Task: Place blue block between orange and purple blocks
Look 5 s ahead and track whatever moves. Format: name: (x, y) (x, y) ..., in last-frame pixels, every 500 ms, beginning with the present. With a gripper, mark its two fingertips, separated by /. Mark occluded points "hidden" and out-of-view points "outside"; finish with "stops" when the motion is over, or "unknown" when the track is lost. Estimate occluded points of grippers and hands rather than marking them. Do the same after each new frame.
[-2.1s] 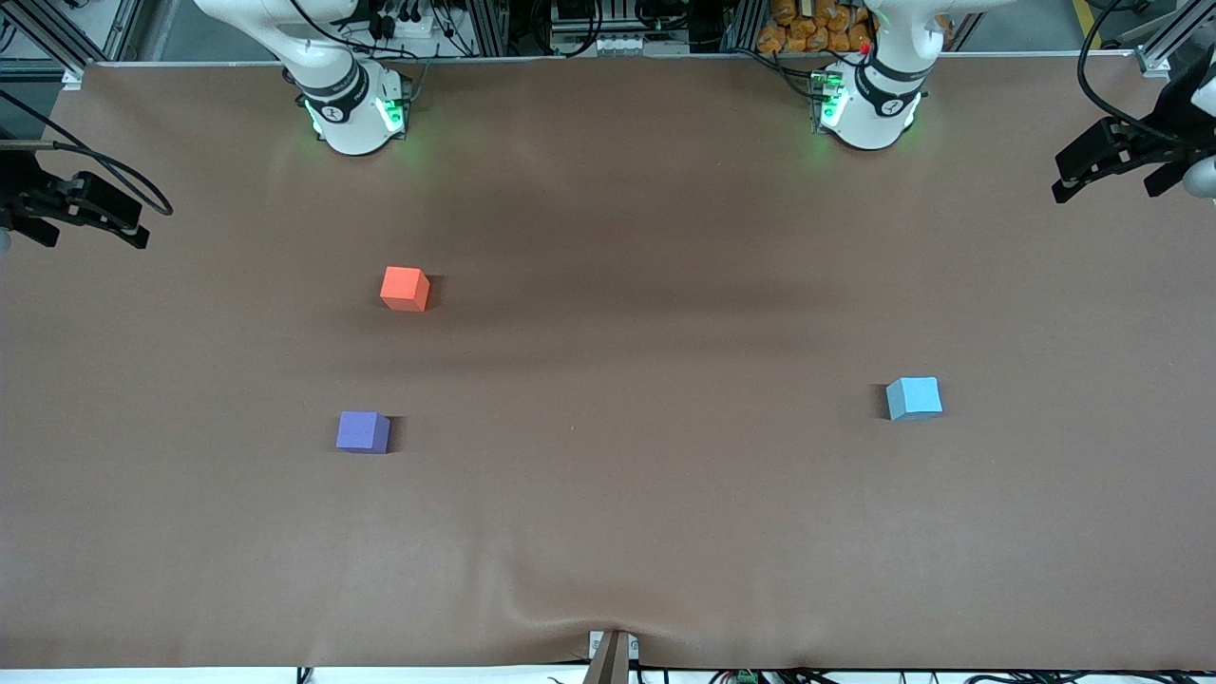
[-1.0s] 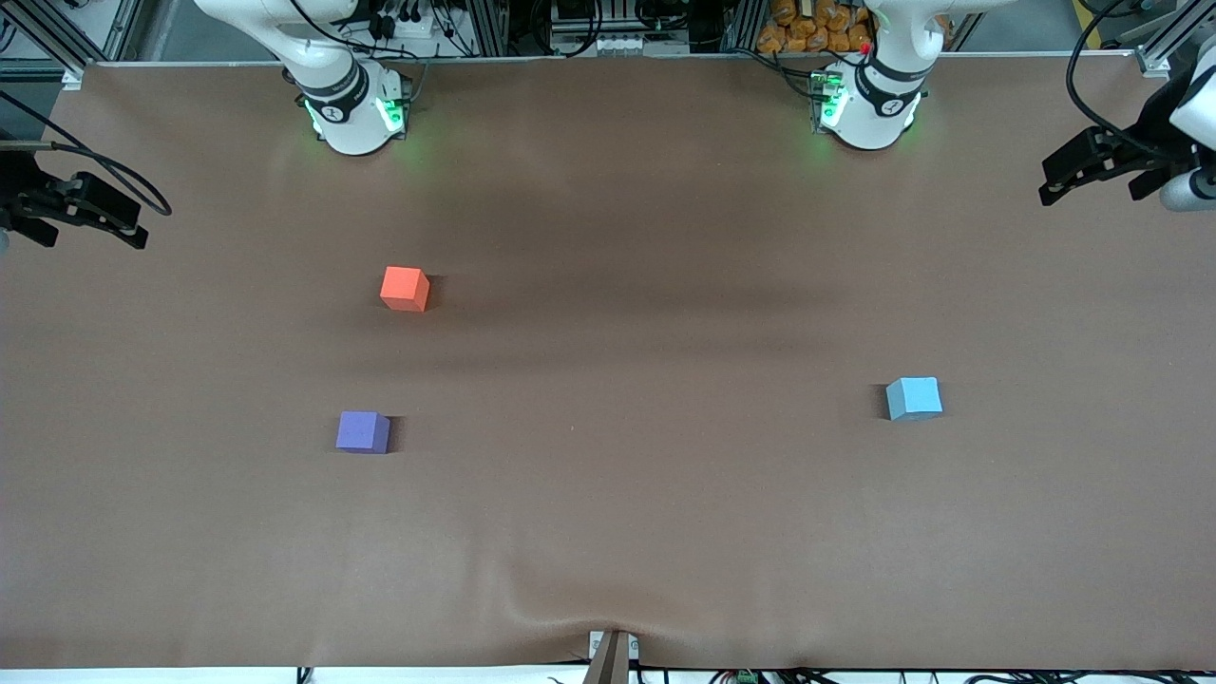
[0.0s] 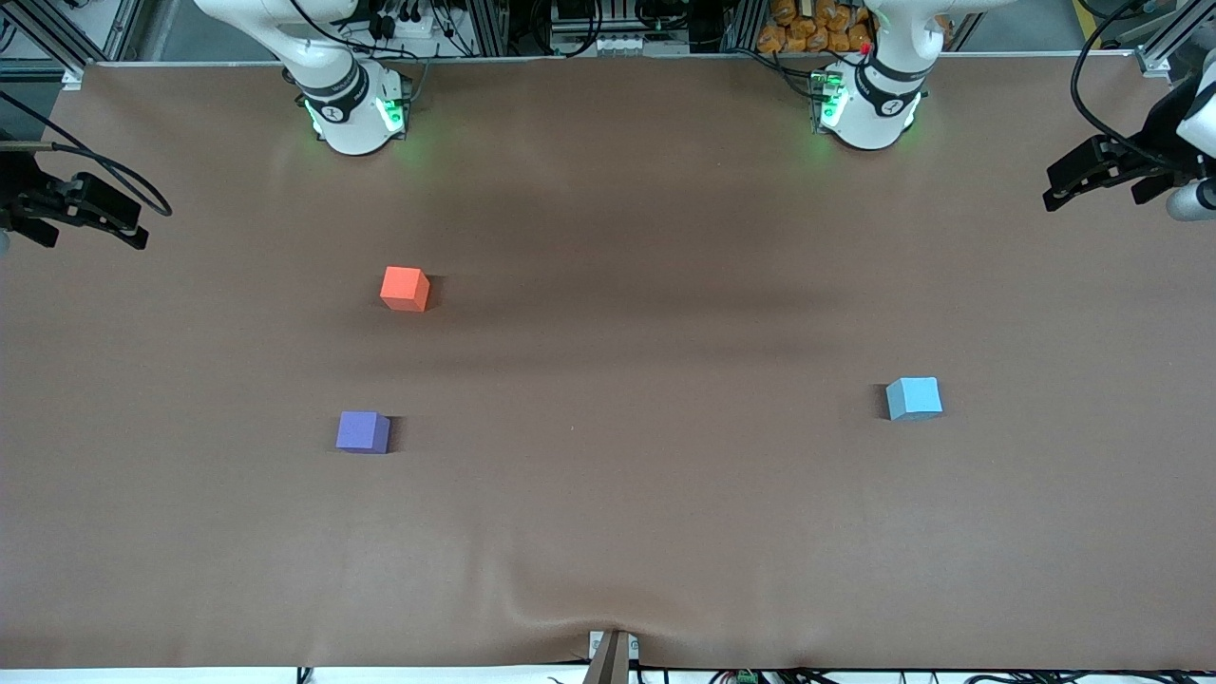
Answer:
robot's left gripper: (1050, 204)/(1131, 197) (1061, 198)/(1143, 189) (1066, 194)/(1147, 184) (1064, 192)/(1146, 182) (1058, 194)/(1138, 184) (993, 289)/(1060, 281) (935, 353)/(989, 347) (910, 390)/(961, 385) (901, 397)/(951, 392) (892, 397)/(941, 392) (899, 397)/(928, 394)

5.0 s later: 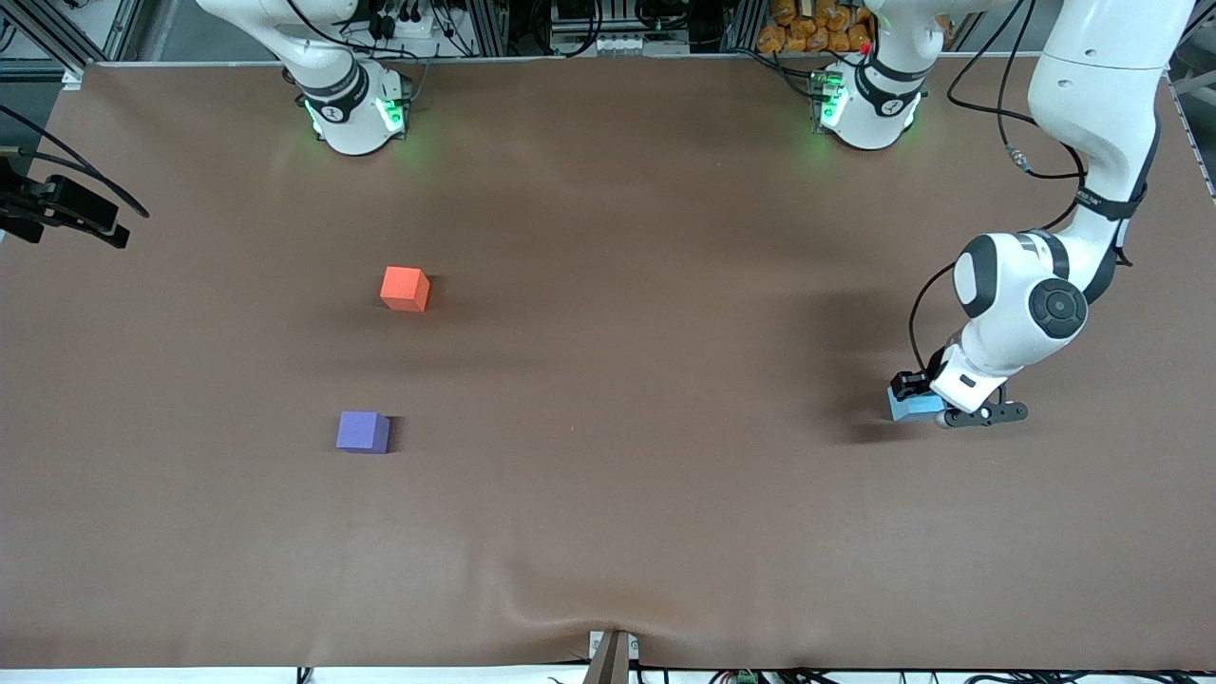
light blue block: (914, 397) (845, 394) hidden hidden hidden (585, 350) (585, 350) (585, 350) (585, 350) (579, 352) (563, 357)
robot's left gripper: (898, 397)/(930, 394) (849, 395)/(879, 396) (689, 356)/(718, 363) (581, 333)/(608, 341) (568, 340)/(602, 349) (626, 340)/(685, 344) (845, 318)/(919, 306) (1001, 282)/(1077, 266) (1040, 274)/(1116, 255) (1066, 275)/(1143, 257) (1070, 273)/(1149, 257)
robot's right gripper: (43, 235)/(122, 240) (46, 235)/(124, 240) (49, 236)/(127, 240) (50, 237)/(128, 241) (80, 265)/(154, 268) (151, 312)/(216, 314) (293, 328)/(351, 335) (485, 349)/(539, 360) (537, 354)/(587, 363) (557, 341)/(606, 351) (561, 348)/(600, 356)

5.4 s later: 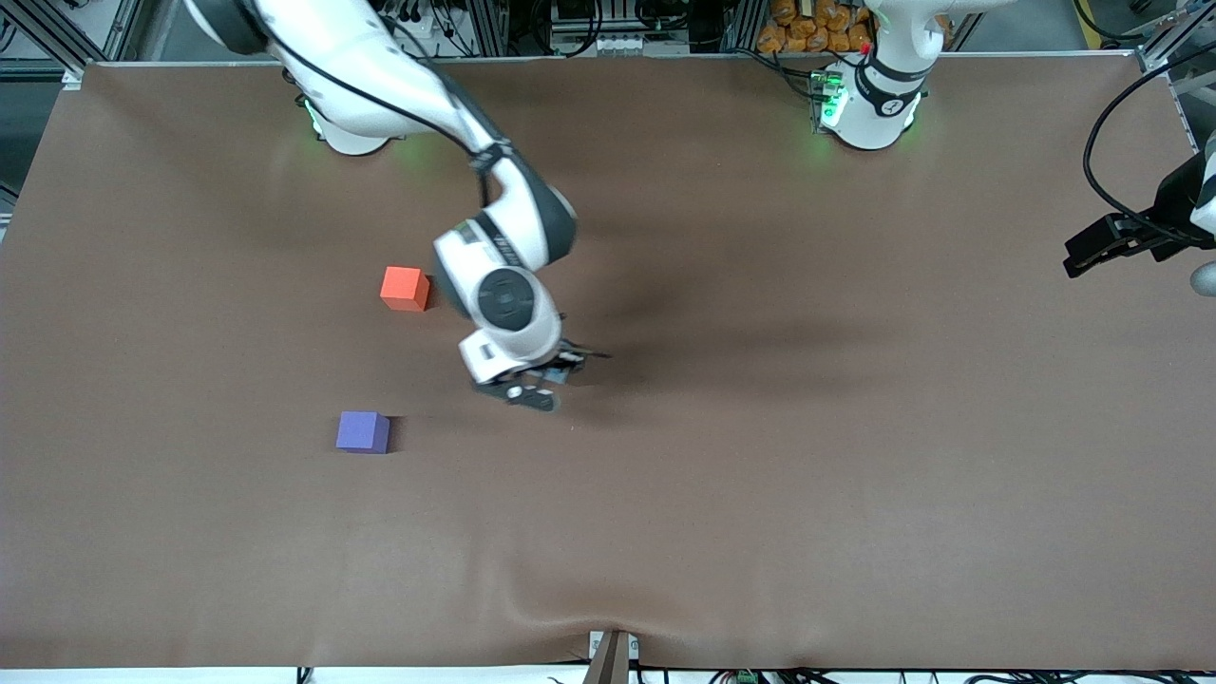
light blue block: (549, 361) (388, 350) stops
robot's left gripper: (1072, 271)/(1151, 255) (1072, 270)/(1151, 254) (1068, 270)/(1147, 255) (1068, 270)/(1147, 255) (1068, 270)/(1147, 255) (1068, 270)/(1147, 255) (1067, 269)/(1146, 254) (1071, 268)/(1149, 252) (1051, 235)/(1132, 223) (1040, 213)/(1121, 203) (1026, 210)/(1107, 202)
robot's right gripper: (529, 357)/(558, 366) (361, 356)/(391, 359) (355, 362)/(383, 363) (361, 360)/(388, 361) (360, 356)/(386, 358) (364, 357)/(390, 359) (343, 368)/(392, 371) (213, 374)/(277, 375) (108, 343)/(180, 330) (70, 240)/(145, 242) (98, 256)/(170, 257)

